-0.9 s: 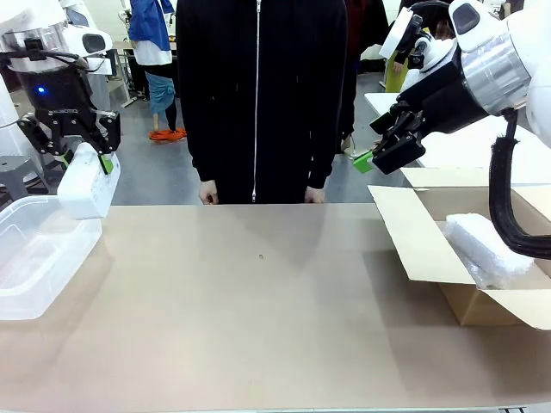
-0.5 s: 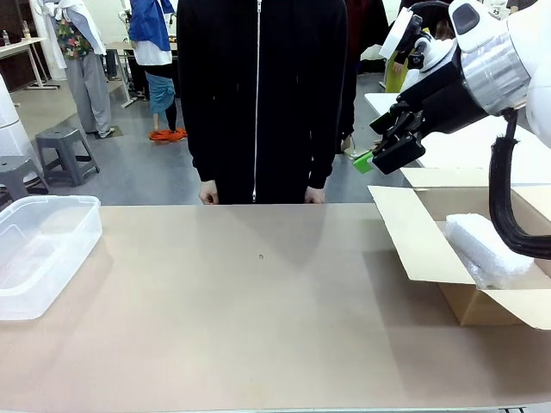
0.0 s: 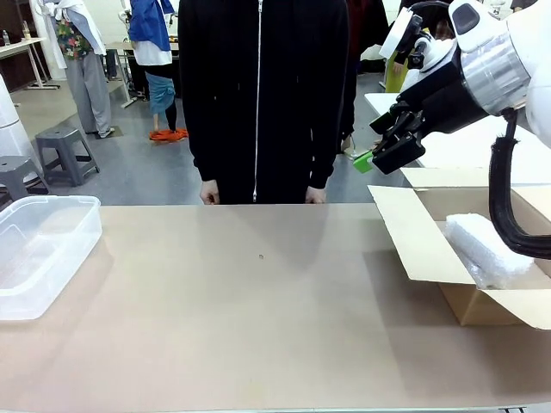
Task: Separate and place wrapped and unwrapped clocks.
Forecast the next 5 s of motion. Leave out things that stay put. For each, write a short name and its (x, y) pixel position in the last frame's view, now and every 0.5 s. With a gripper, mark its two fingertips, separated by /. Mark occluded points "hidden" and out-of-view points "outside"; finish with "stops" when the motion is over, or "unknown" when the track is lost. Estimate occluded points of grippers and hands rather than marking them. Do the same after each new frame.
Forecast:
white rectangular clock: hidden (3, 194) (9, 199) (15, 203) (22, 219) (40, 238) (46, 243) stops
robot's left gripper: outside (3, 186)/outside (31, 196)/(3, 197) (29, 195)/(1, 196) (40, 215)/(14, 216) (45, 210)/(12, 211) (47, 211)/(6, 211) (43, 209)/(2, 209) (8, 192)/outside outside outside

